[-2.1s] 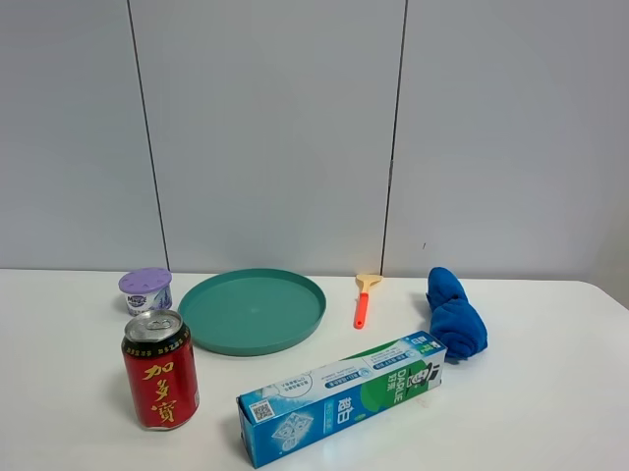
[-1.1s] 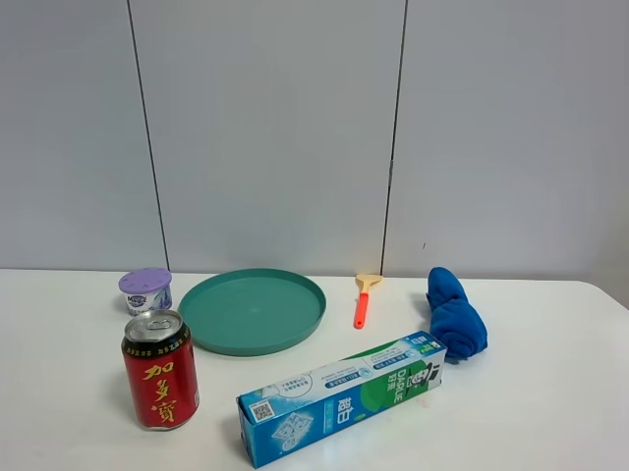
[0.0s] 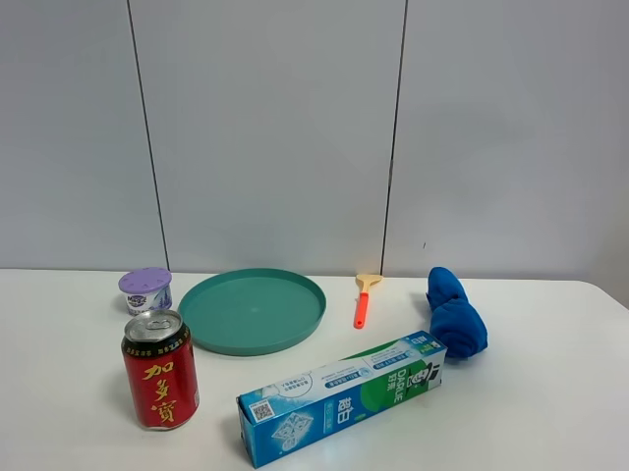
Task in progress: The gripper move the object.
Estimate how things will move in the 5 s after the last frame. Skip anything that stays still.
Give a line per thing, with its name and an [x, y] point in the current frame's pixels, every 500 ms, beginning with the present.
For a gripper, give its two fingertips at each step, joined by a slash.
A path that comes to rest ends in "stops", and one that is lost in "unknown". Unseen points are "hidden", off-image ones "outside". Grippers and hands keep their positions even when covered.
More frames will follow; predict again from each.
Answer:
rolled blue towel: [456, 314] [456, 314] [456, 314] [456, 314] [456, 314] [457, 314] [456, 309] [441, 232] [365, 172] [293, 167] [271, 222]
black robot gripper: outside outside [438, 250]/[517, 265] [433, 276]/[508, 288] [425, 297]/[495, 309] [428, 312]/[484, 320] [431, 320]/[473, 321] [418, 246]/[456, 243] [345, 193]/[379, 185] [276, 192]/[308, 182] [256, 244]/[287, 234]

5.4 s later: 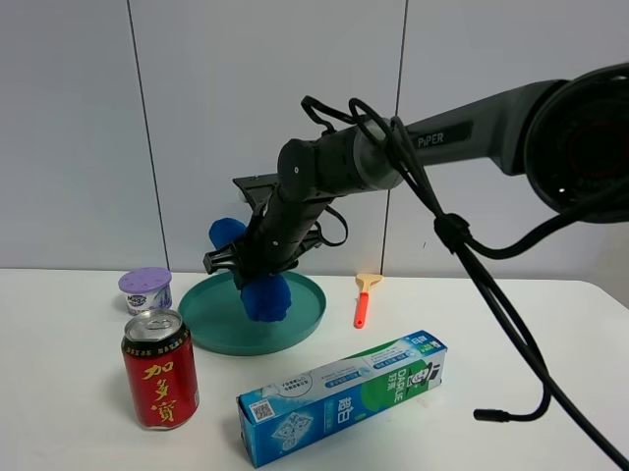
rolled blue towel: [252, 271] [255, 284] [258, 296] stops
black robot gripper: [239, 289]/[269, 280] [234, 292]/[278, 279] [212, 286]/[276, 268] [223, 199]/[304, 187] [258, 85]/[352, 84] outside outside outside outside outside outside

